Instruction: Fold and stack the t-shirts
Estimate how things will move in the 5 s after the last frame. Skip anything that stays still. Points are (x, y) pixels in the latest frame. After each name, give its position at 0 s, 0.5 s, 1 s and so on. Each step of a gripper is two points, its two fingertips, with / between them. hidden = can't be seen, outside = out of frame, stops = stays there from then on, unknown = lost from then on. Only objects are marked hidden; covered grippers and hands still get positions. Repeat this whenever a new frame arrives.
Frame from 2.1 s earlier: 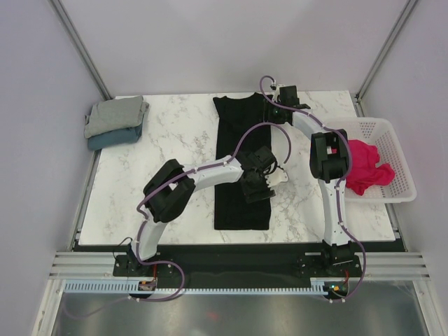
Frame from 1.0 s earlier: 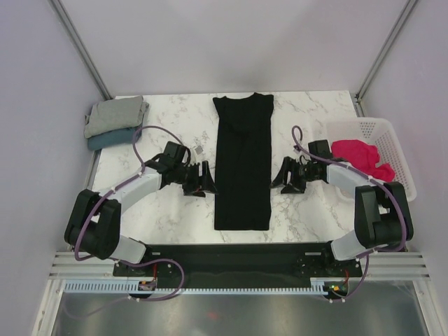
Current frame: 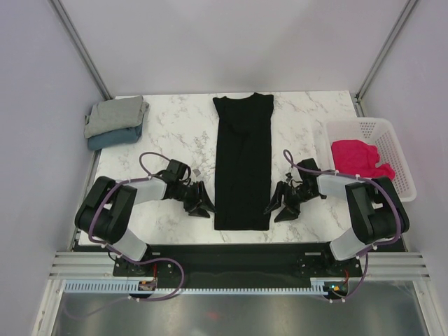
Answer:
black t-shirt: (243, 162) (243, 154) (243, 146) (244, 139) (245, 134) (246, 132) (247, 132) (247, 132) (247, 132) (247, 132) (242, 138)
robot's left gripper: (210, 215)/(216, 211) (217, 218)/(221, 216) (221, 216)/(221, 216) (220, 164)/(220, 164) (223, 134)/(223, 134) (222, 135)/(227, 131) (215, 160)/(221, 155) (217, 172)/(223, 166) (222, 172)/(228, 166) (226, 171)/(226, 171) (223, 163)/(223, 163)
robot's right gripper: (264, 212)/(274, 220) (263, 217)/(268, 221) (263, 213)/(263, 213) (269, 160)/(269, 160) (264, 132)/(264, 132) (271, 126)/(275, 129) (278, 156)/(282, 160) (276, 165)/(281, 169) (272, 164)/(277, 169) (272, 168)/(272, 168) (274, 165)/(274, 165)

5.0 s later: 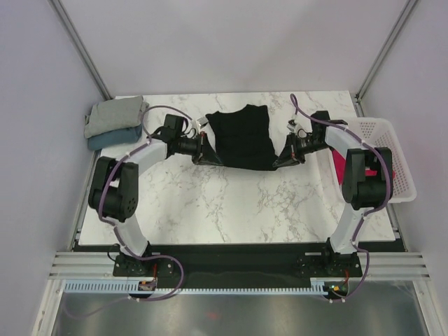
black t-shirt: (242, 138) (239, 142) (237, 136) (237, 134) (237, 134) (237, 134) (243, 133) (243, 134) (213, 131) (182, 126) (159, 105)
robot's left gripper: (223, 164)/(223, 164) (223, 167)/(223, 167) (215, 132)/(216, 132) (204, 123)/(214, 120) (197, 144)/(207, 139) (205, 147)/(211, 139) (218, 138)/(221, 134) (225, 135)/(225, 135) (196, 120)/(196, 120) (167, 120)/(167, 120) (147, 96)/(147, 96)
robot's right gripper: (274, 165)/(274, 165) (273, 154)/(273, 154) (254, 120)/(255, 120) (258, 107)/(265, 112) (250, 111)/(255, 116) (246, 125)/(250, 132) (246, 134)/(254, 138) (255, 138)/(268, 137) (271, 125)/(288, 118) (278, 129)/(295, 123) (281, 132)/(298, 128)

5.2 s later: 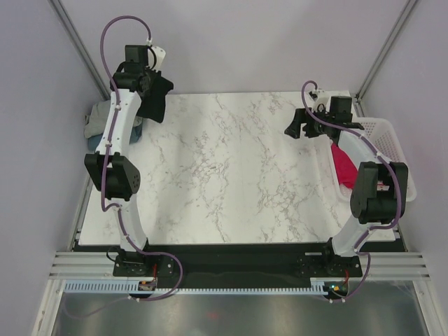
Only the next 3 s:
black t-shirt: (149, 96) (140, 104) (127, 112) (118, 110) (114, 109) stops
robot's left gripper: (139, 86)/(139, 86) (125, 88)/(125, 88) (114, 93)/(114, 93) (100, 100)/(100, 100) (86, 97)/(95, 102) (107, 88)/(129, 96) (157, 128)/(178, 134)
robot's right gripper: (285, 132)/(302, 129) (287, 131)/(303, 129) (288, 133)/(303, 131) (289, 133)/(304, 132) (289, 134)/(303, 134) (289, 135)/(303, 134) (311, 117)/(333, 118)

